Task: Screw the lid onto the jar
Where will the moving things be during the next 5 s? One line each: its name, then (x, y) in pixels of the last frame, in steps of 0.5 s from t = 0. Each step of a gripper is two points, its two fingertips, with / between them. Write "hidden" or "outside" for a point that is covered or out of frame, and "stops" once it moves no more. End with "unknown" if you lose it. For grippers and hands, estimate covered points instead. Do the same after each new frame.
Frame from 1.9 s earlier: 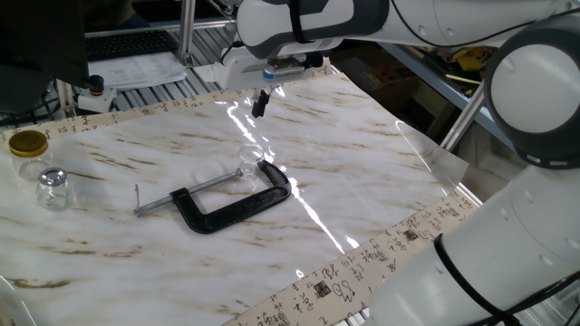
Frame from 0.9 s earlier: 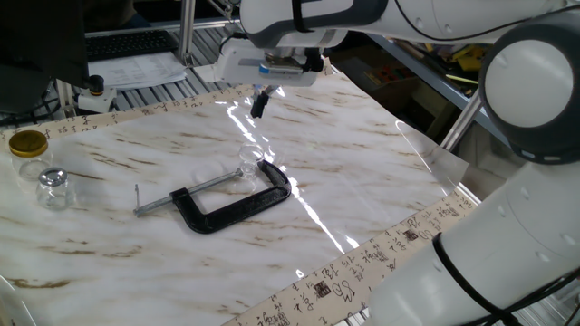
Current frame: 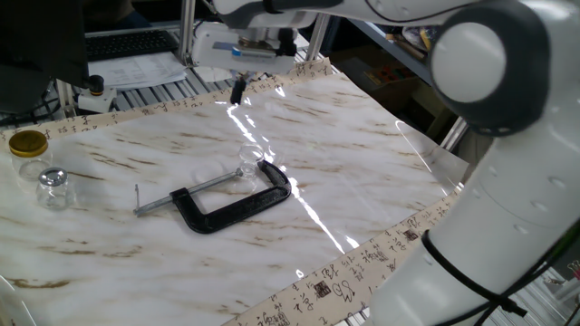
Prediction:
robot gripper: (233, 103)/(237, 104) (227, 104)/(232, 104) (227, 105)/(232, 106) (227, 106)/(232, 107) (226, 108)/(230, 109) (218, 119)/(222, 120) (210, 134)/(215, 134) (204, 146)/(208, 146) (203, 150)/(212, 150) (203, 154)/(216, 153) (194, 155)/(224, 152)

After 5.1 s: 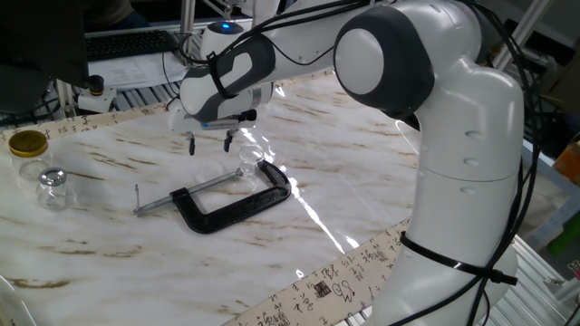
robot gripper: (192, 155)/(226, 152) (191, 155)/(227, 152) (193, 169)/(229, 166) (194, 174)/(229, 169) (192, 173)/(228, 169) stops

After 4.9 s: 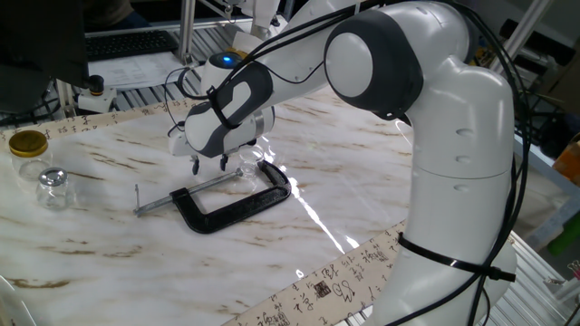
clear plastic lid: (209, 169) (210, 167) (212, 160) (217, 151) (223, 142) (229, 137) (233, 134) (236, 131) (238, 127) stops
robot gripper: (195, 174)/(223, 170) (196, 171)/(224, 167) (198, 164)/(226, 161) (202, 153)/(231, 151) (208, 145)/(237, 143) (214, 138)/(243, 139) (219, 133)/(248, 137) (221, 128)/(250, 136) (224, 123)/(252, 134) stops

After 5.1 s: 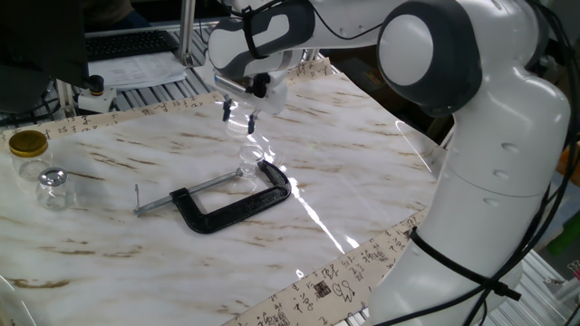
clear plastic lid: (238, 126) (246, 127) (252, 128) (256, 131) (257, 135) (256, 138) (255, 142) stops
robot gripper: (225, 121)/(251, 133) (233, 122)/(258, 135) (241, 121)/(262, 137) (248, 123)/(264, 141) (249, 127)/(264, 146) (248, 129)/(264, 149) (248, 133)/(263, 154) stops

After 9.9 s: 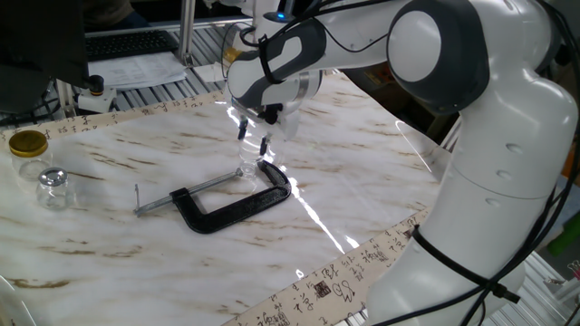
robot gripper: (241, 139)/(262, 155) (238, 140)/(264, 152) (237, 140)/(265, 149) (237, 140)/(265, 144) (238, 139)/(266, 139) (239, 140)/(266, 138) (239, 142)/(267, 139) (239, 144)/(267, 141) stops

